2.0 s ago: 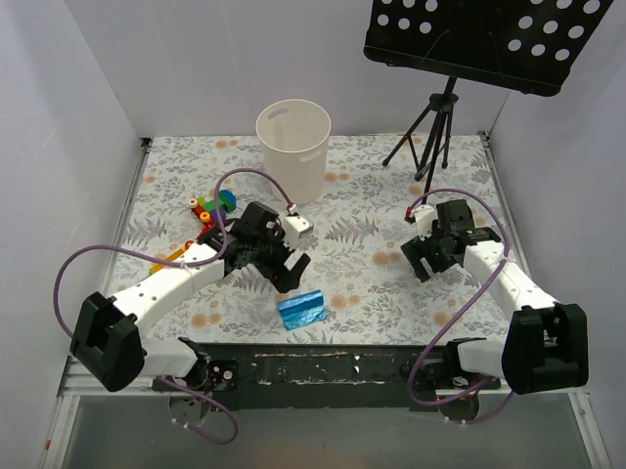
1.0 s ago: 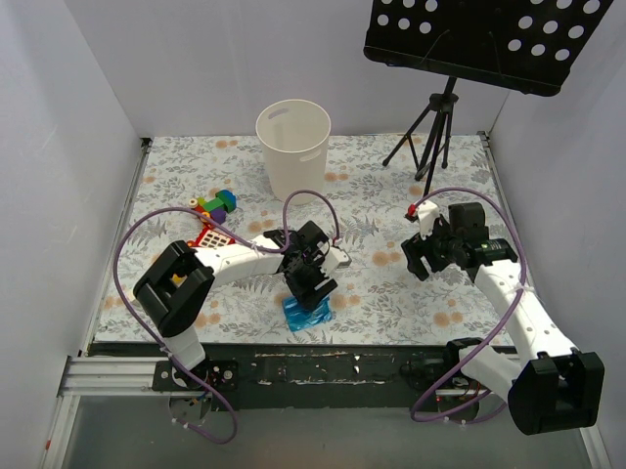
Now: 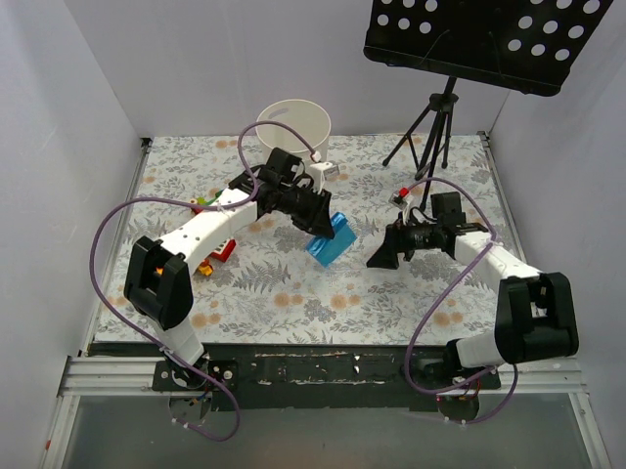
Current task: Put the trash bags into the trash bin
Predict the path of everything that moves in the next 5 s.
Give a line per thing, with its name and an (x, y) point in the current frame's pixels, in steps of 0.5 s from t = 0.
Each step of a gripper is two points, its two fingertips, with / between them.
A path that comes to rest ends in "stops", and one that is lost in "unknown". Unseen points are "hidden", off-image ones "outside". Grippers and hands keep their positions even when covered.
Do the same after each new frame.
roll of blue trash bags: (329, 237) (330, 230) (331, 222) (330, 232) (330, 257) (326, 273) (310, 271) (298, 270) (298, 268) stops
single blue trash bag: (332, 240) (334, 233) (336, 225) (337, 233) (340, 252) (342, 264) (344, 257) (346, 253) (354, 253) (361, 254) (370, 253)
robot's left gripper: (330, 234)/(334, 236) (331, 218)/(335, 220) (333, 211)/(337, 213) (326, 250)/(332, 249) (304, 277)/(319, 272) (297, 271)/(318, 264) (295, 267)/(317, 261) (293, 263)/(315, 256) (292, 260)/(314, 253) (290, 259)/(312, 253) (290, 259)/(309, 254)
robot's right gripper: (367, 262)/(377, 251) (355, 236)/(358, 232) (347, 228)/(348, 226) (348, 239)/(348, 239) (355, 276)/(355, 276) (359, 249)/(359, 249) (374, 240)/(374, 240) (394, 234)/(394, 234) (407, 218)/(407, 218) (422, 204)/(422, 204) (439, 235)/(439, 235)

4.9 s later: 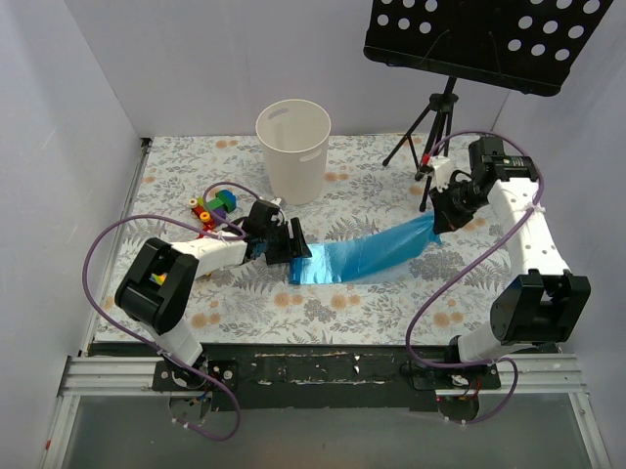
roll of blue trash bags: (298, 265) (314, 263) (330, 260) (341, 259) (334, 258) (327, 258) (323, 258) (323, 258) (323, 258) (325, 257) (318, 253)
single blue trash bag: (368, 254) (381, 244) (394, 234) (404, 226) (403, 222) (402, 218) (406, 223) (413, 234) (419, 246) (423, 258) (418, 264)
robot's left gripper: (290, 259)/(309, 254) (289, 259)/(308, 254) (286, 258)/(308, 253) (288, 258)/(310, 255) (294, 259)/(315, 255) (307, 254)/(327, 250) (309, 252)/(329, 248) (312, 250)/(326, 248) (317, 248)/(327, 246) (321, 244)/(329, 244) (317, 250)/(321, 251)
robot's right gripper: (434, 231)/(434, 231) (463, 236)/(463, 236) (468, 219)/(468, 219) (461, 183)/(461, 183) (465, 171)/(465, 171) (475, 170)/(475, 170) (482, 158)/(482, 158) (489, 199)/(489, 199) (506, 215)/(506, 215) (480, 220)/(501, 212) (430, 223)/(446, 208)

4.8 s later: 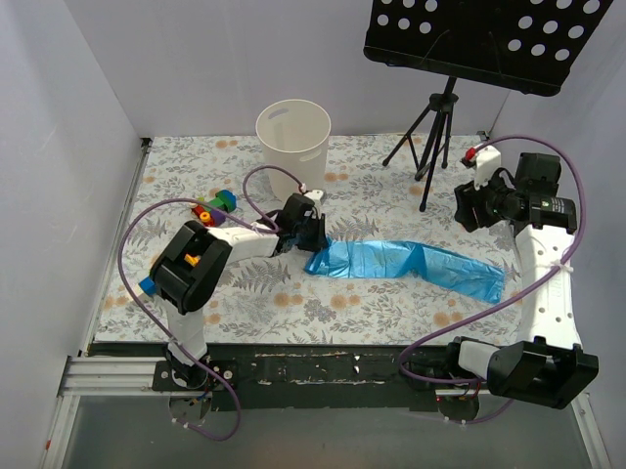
roll of blue trash bags: (323, 258) (308, 242) (294, 227) (288, 224) (286, 222) (286, 225) (286, 231) (279, 228) (262, 216) (255, 213) (251, 214)
single blue trash bag: (425, 265) (403, 263) (380, 262) (371, 260) (368, 259) (366, 262) (365, 266) (361, 263) (353, 256) (345, 254) (338, 255)
robot's left gripper: (321, 245)/(325, 245) (312, 228)/(315, 231) (301, 208)/(305, 212) (296, 206)/(300, 210) (294, 205)/(298, 209) (289, 200)/(293, 203) (286, 210)/(290, 210) (284, 206)/(289, 207) (264, 194)/(268, 197) (258, 191)/(263, 194) (256, 195)/(260, 199)
robot's right gripper: (455, 216)/(473, 205) (364, 239)/(368, 218) (316, 231)/(317, 209) (305, 227)/(307, 207) (302, 223)/(304, 203) (299, 219)/(299, 219) (300, 236)/(300, 236) (332, 231)/(332, 228) (313, 233)/(317, 214) (279, 227)/(281, 208) (275, 222)/(277, 202)

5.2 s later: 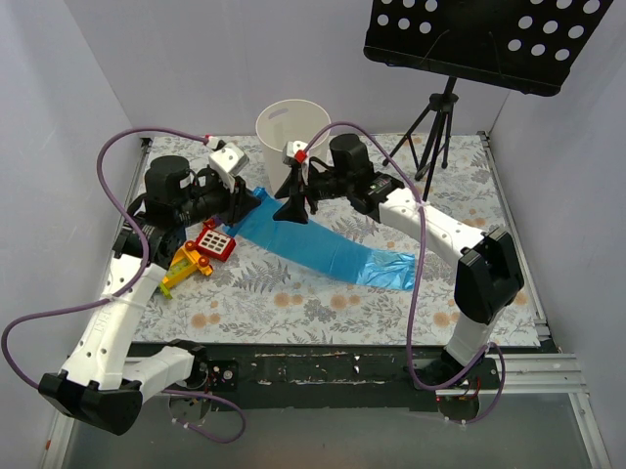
roll of blue trash bags: (249, 214) (249, 215) (248, 214) (250, 230) (247, 225) (247, 222) (239, 216) (235, 210) (233, 205) (232, 201) (232, 199)
single blue trash bag: (336, 255) (332, 257) (329, 254) (332, 261) (329, 260) (326, 259) (320, 258) (314, 254) (311, 250) (308, 247) (306, 246)
robot's left gripper: (256, 195)/(260, 199) (254, 194)/(259, 199) (248, 194)/(253, 198) (254, 204)/(259, 206) (243, 207)/(248, 206) (252, 201)/(256, 204) (247, 198)/(250, 203) (244, 191)/(248, 196) (242, 182)/(246, 187) (239, 180)/(244, 184) (238, 178)/(243, 182)
robot's right gripper: (272, 216)/(274, 197) (266, 210)/(266, 204) (267, 209)/(267, 209) (264, 224)/(264, 224) (296, 240)/(296, 236) (284, 223)/(289, 196) (263, 226)/(263, 203) (254, 217)/(253, 202) (246, 214)/(248, 201) (244, 213)/(246, 204) (238, 204)/(239, 198)

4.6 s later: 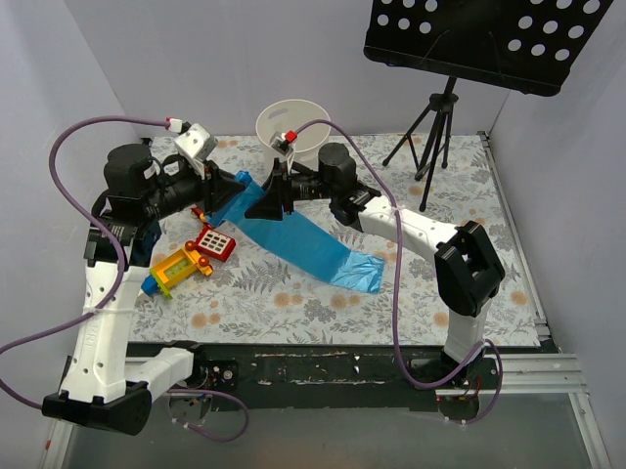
roll of blue trash bags: (232, 200) (232, 199) (232, 197) (234, 197) (238, 197) (259, 208) (263, 216) (275, 228) (292, 233) stops
single blue trash bag: (308, 247) (306, 246) (304, 245) (304, 246) (303, 249) (310, 253) (313, 255) (320, 274) (328, 291) (333, 292) (334, 292)
robot's left gripper: (239, 179)/(244, 183) (238, 177)/(243, 181) (237, 176)/(242, 179) (240, 172)/(245, 175) (232, 178)/(237, 180) (253, 202)/(258, 204) (265, 189)/(269, 189) (251, 200)/(252, 200) (270, 235)/(285, 257) (317, 259)/(323, 290) (329, 264)/(332, 281)
robot's right gripper: (244, 213)/(246, 204) (237, 205)/(238, 199) (236, 202)/(236, 202) (241, 180)/(241, 180) (253, 197)/(253, 197) (279, 224)/(279, 224) (267, 222)/(267, 222) (270, 240)/(270, 240) (324, 277)/(324, 277) (331, 277)/(331, 277) (332, 277)/(332, 277)

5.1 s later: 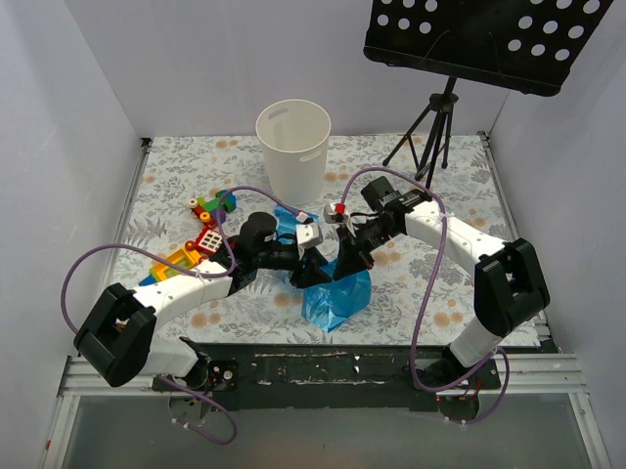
roll of blue trash bags: (292, 234) (293, 236) (293, 237) (292, 240) (291, 246) (291, 244) (284, 254) (233, 243) (181, 221) (174, 226) (171, 228)
single blue trash bag: (334, 292) (336, 289) (338, 285) (361, 278) (374, 280) (379, 280) (379, 280) (383, 273) (392, 254) (406, 219) (397, 187)
robot's left gripper: (330, 267)/(332, 279) (332, 269)/(332, 270) (303, 259)/(304, 259) (306, 244)/(308, 246) (325, 222)/(328, 245) (309, 207)/(312, 230) (301, 224)/(302, 228) (244, 212)/(246, 215) (159, 197)/(163, 199) (161, 209)/(185, 216) (198, 170)/(229, 187)
robot's right gripper: (333, 277)/(333, 277) (331, 276)/(331, 276) (319, 286)/(319, 286) (377, 248)/(377, 248) (396, 256)/(396, 256) (396, 259)/(396, 259) (396, 258)/(396, 258) (396, 255)/(396, 255) (391, 228)/(391, 228) (385, 175)/(385, 175) (377, 137)/(377, 137)

